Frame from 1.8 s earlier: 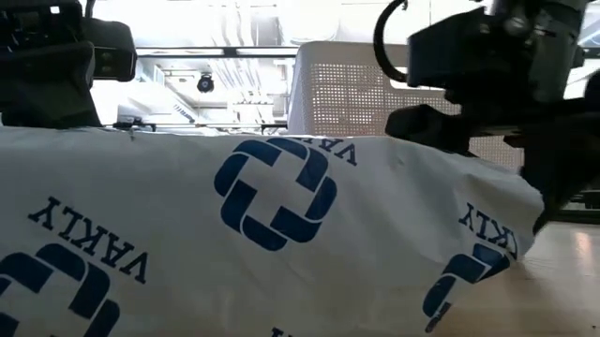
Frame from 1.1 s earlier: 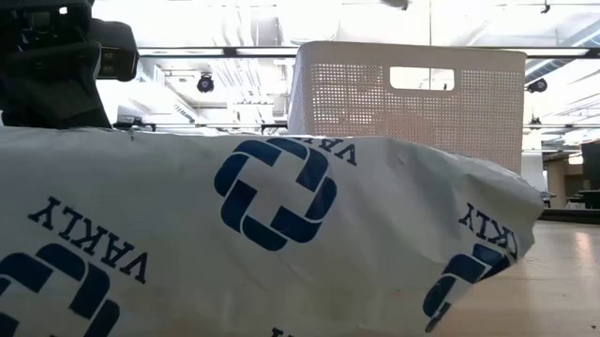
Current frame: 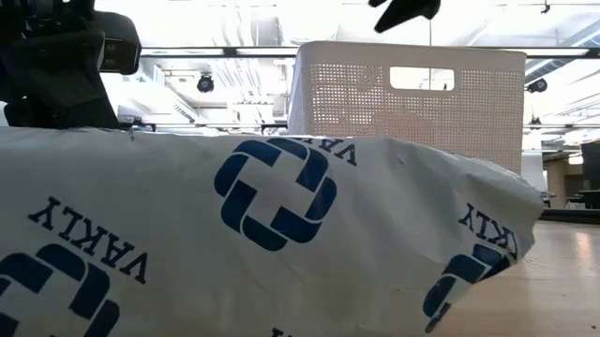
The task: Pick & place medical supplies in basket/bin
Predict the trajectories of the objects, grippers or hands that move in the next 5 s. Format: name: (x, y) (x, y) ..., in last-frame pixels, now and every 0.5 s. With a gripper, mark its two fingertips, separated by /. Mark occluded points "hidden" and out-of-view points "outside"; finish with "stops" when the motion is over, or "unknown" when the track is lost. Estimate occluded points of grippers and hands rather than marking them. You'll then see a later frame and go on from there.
pink perforated basket: (406, 137) (421, 132) (436, 128) (445, 125) (431, 128) (405, 136) stops
robot's left gripper: (109, 161)/(117, 127) (79, 194)/(124, 174) (103, 180)/(142, 155) (104, 180)/(141, 155) (106, 179)/(141, 155) (107, 179)/(141, 155) (148, 153)/(161, 120) (80, 169)/(59, 146) (46, 172)/(14, 148) (34, 184)/(3, 163) (41, 185)/(13, 167)
robot's right gripper: (370, 12)/(375, 33) (468, 44)/(493, 57) (475, 16)/(500, 37) outside outside (533, 63)/(554, 71) outside/(567, 31) (374, 152)/(418, 182) (290, 189)/(365, 218) (350, 222)/(396, 229) (317, 42)/(340, 59)

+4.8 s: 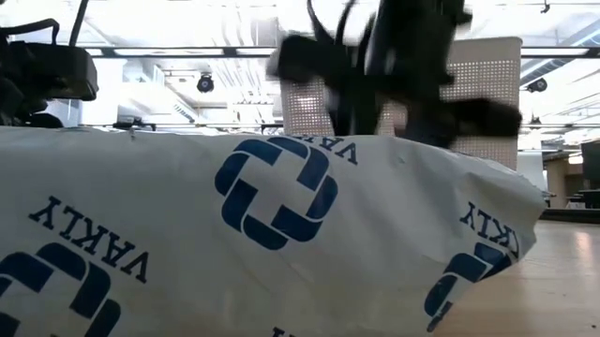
robot's left gripper: (32, 188)/(1, 170) (57, 179)/(35, 161) (60, 175)/(59, 146) (47, 207)/(89, 176) (55, 225)/(98, 188) (55, 227)/(84, 195) (46, 234)/(57, 207) (52, 232)/(63, 208) (57, 231)/(81, 202) (77, 219)/(116, 185) (140, 177)/(165, 132)
robot's right gripper: (352, 198)/(381, 204) (348, 25)/(369, 39) (341, 32)/(372, 54) outside outside/(489, 41) (289, 164)/(366, 207) (319, 231)/(368, 237) outside (335, 24)/(363, 36) outside/(425, 29) (412, 9)/(464, 65)

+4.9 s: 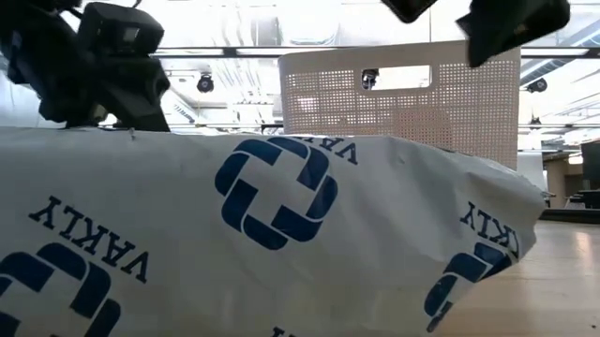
white Vakly bottle package: (234, 242) (234, 242) (251, 237) (284, 217) (295, 198) stops
robot's left gripper: (143, 180)/(170, 137) (166, 165)/(181, 122) (190, 194)/(200, 160) (292, 183)/(303, 157) (214, 185)/(213, 170) (146, 151)/(149, 125) (155, 115)/(158, 85) (161, 108)/(164, 78) (165, 104)/(175, 67) (144, 162)/(154, 130) (138, 230)/(138, 196)
robot's right gripper: (431, 13)/(475, 63) (298, 126)/(354, 180) (266, 140)/(318, 177) (323, 137)/(376, 169) (323, 179)/(384, 210) (297, 222)/(357, 252) (304, 160)/(321, 170) outside/(335, 11) (323, 70)/(345, 82) (314, 9)/(337, 42) outside/(429, 30)

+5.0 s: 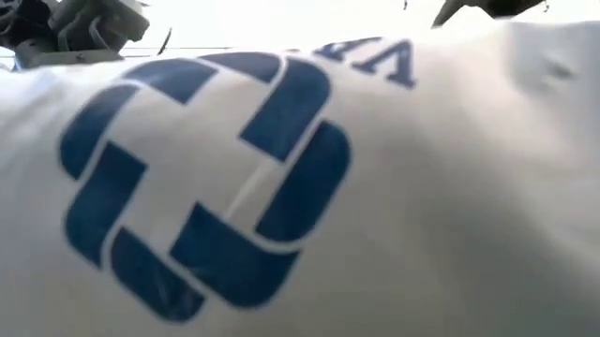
robot's left gripper: (138, 230)/(138, 196) (149, 215)/(145, 166) (160, 217)/(159, 172) (156, 219)/(153, 175) (154, 218)/(150, 174) (142, 212)/(136, 165) (144, 211)/(139, 166) (151, 209)/(147, 165) (179, 194)/(179, 150) (171, 202)/(170, 161) (89, 200)/(76, 171)
robot's right gripper: outside/(429, 30) (233, 167)/(295, 218) (222, 209)/(271, 250) (195, 184)/(234, 223) (155, 117)/(193, 165) (137, 79)/(174, 132) (146, 96)/(189, 148) (166, 114)/(213, 160) (167, 128)/(214, 172) (179, 177)/(219, 207) (206, 151)/(208, 152)

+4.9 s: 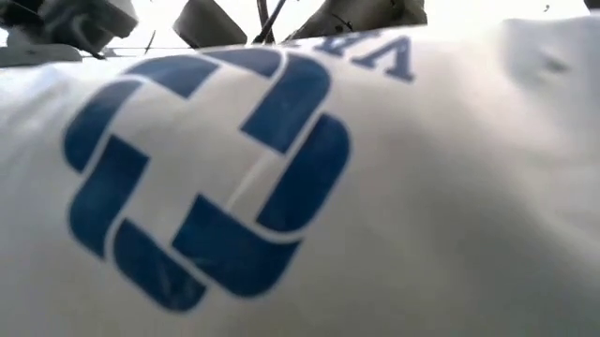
white Vakly bottle package: (294, 191) (294, 191) (294, 191) (294, 191) (294, 191) (294, 191) (299, 206) (304, 222) (244, 221) (245, 218) (249, 216)
robot's left gripper: (103, 213)/(91, 182) (97, 167)/(101, 133) (104, 167)/(110, 135) (125, 142)/(124, 102) (115, 118)/(93, 55) (95, 92)/outside outside (73, 126)/outside (171, 180)/(128, 189) (171, 80)/(176, 75) (216, 124)/(225, 104)
robot's right gripper: (212, 184)/(213, 185) outside/(269, 0) (328, 63)/(341, 68) (319, 14)/(350, 38) outside outside (329, 177)/(358, 203) (286, 214)/(314, 220) (327, 166)/(347, 170) (302, 106)/(328, 133) (284, 112)/(309, 132)

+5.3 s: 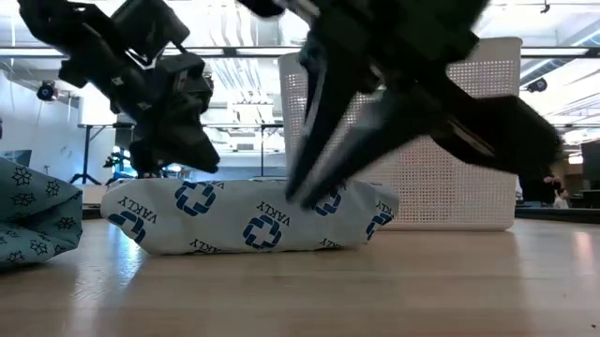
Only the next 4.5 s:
white Vakly bottle package: (249, 216) (249, 216) (234, 220) (228, 205) (229, 178) (232, 164) stops
robot's left gripper: (216, 157)/(218, 152) (263, 202)/(263, 202) (259, 219)/(260, 218) (247, 131)/(248, 129) (285, 84)/(285, 81) (332, 64)/(333, 61) (325, 31)/(325, 29) (216, 56)/(216, 13) (221, 71)/(243, 7) (251, 73)/(287, 12)
robot's right gripper: (293, 192)/(296, 195) (300, 203)/(300, 203) (327, 226)/(327, 226) (345, 263)/(345, 263) (328, 254)/(328, 254) (408, 177)/(429, 181) (383, 147)/(424, 167) (414, 141)/(463, 168) (505, 171)/(561, 186) (551, 153)/outside

